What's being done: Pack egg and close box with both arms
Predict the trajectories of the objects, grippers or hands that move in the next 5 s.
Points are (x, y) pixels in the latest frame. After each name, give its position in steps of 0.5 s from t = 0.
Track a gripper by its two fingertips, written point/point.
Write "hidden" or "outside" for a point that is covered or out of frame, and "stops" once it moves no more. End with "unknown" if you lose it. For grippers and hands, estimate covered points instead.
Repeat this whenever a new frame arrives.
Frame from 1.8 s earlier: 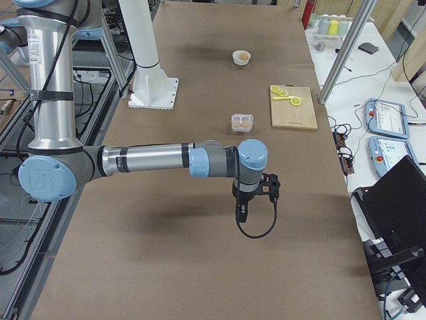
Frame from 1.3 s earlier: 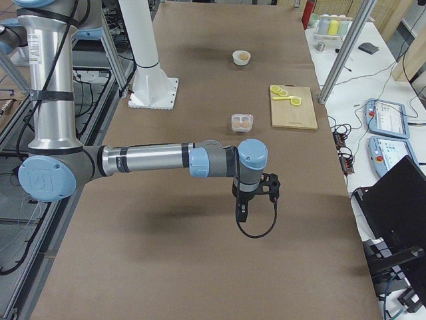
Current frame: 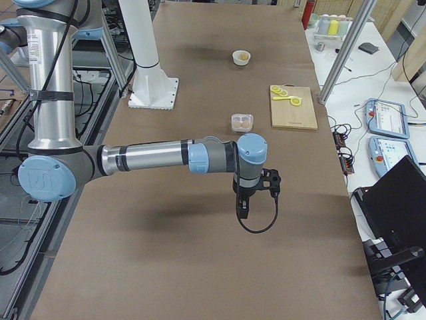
robot's left gripper: outside/(241, 2) outside/(241, 2) outside/(244, 1) outside/(253, 2) (254, 16)/(253, 20) (245, 35)/(246, 41) (243, 47)/(243, 53) (244, 50)/(243, 57) (245, 52)/(243, 58) stops
robot's right gripper: (241, 194)/(242, 216) (242, 191)/(242, 214) (242, 191)/(243, 213) (243, 186)/(244, 208) (244, 182)/(246, 203) (243, 180)/(245, 201) (243, 178)/(244, 200) (243, 175)/(245, 196) (244, 174)/(245, 195) stops

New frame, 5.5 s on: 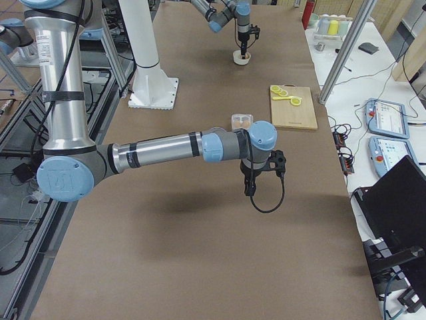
brown egg: (244, 57) (245, 57) (245, 57) (245, 57) (245, 57) (244, 57) (243, 53) (242, 49) (246, 57) (251, 66) (251, 79)
robot's left gripper: (246, 55)/(245, 61) (246, 55)/(244, 62) (245, 57)/(243, 63) (245, 57)/(243, 63) (245, 58)/(244, 63) (245, 59)/(244, 63) (245, 58)/(244, 62) (242, 51)/(241, 55) (248, 50)/(247, 53) (254, 66)/(254, 68) (248, 83)/(247, 85)
robot's right gripper: (246, 171)/(247, 192) (246, 171)/(247, 193) (246, 171)/(247, 192) (246, 170)/(247, 192) (245, 170)/(247, 192) (245, 170)/(246, 192) (245, 171)/(246, 192) (245, 171)/(246, 192) (248, 167)/(248, 188) (251, 163)/(251, 184) (252, 162)/(252, 183)

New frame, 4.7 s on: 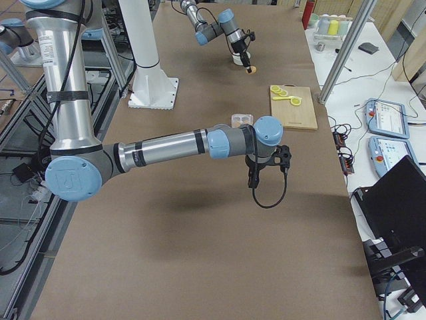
brown egg: (252, 69) (250, 84) (250, 95) (250, 103) (247, 107) (244, 109) (241, 111) (239, 113) (238, 115) (236, 117) hidden
robot's left gripper: (252, 73)/(251, 75) (247, 88)/(246, 91) (251, 99)/(251, 102) (250, 106)/(250, 109) (247, 110)/(247, 114) (243, 113)/(242, 117) (241, 114)/(241, 117) (242, 113)/(241, 117) (242, 109)/(241, 115) (250, 103)/(249, 109) (261, 78)/(260, 85)
robot's right gripper: (251, 163)/(251, 184) (252, 160)/(253, 181) (252, 155)/(252, 176) (250, 150)/(251, 171) (251, 147)/(252, 168) (251, 146)/(251, 167) (251, 145)/(252, 167) (251, 145)/(252, 166) (251, 145)/(252, 166) (253, 143)/(254, 164) (255, 133)/(258, 153)

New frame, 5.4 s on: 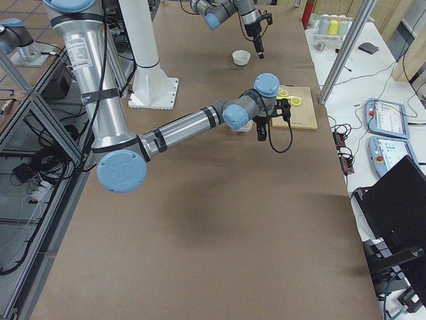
robot's left gripper: (263, 56)/(263, 62) (263, 48)/(263, 53) (263, 47)/(263, 53) (263, 48)/(263, 53) (263, 48)/(263, 53) (259, 46)/(259, 51) (261, 29)/(261, 37) (262, 6)/(260, 14) (261, 2)/(259, 10) outside/(252, 6) (243, 1)/(243, 6)
robot's right gripper: (257, 123)/(260, 140) (254, 133)/(255, 137) (250, 133)/(250, 133) (242, 117)/(242, 117) (239, 105)/(239, 105) (242, 93)/(242, 98) (252, 89)/(251, 104) (256, 123)/(259, 139) (252, 168)/(256, 188) (239, 193)/(240, 216) (232, 203)/(232, 228)

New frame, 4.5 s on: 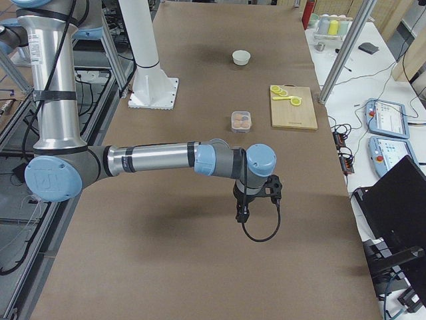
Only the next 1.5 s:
robot's left gripper: outside/(251, 6) (243, 1)/(243, 6) stops
robot's right gripper: (238, 195)/(239, 218) (232, 203)/(232, 228) (233, 203)/(232, 227) (234, 200)/(234, 225)

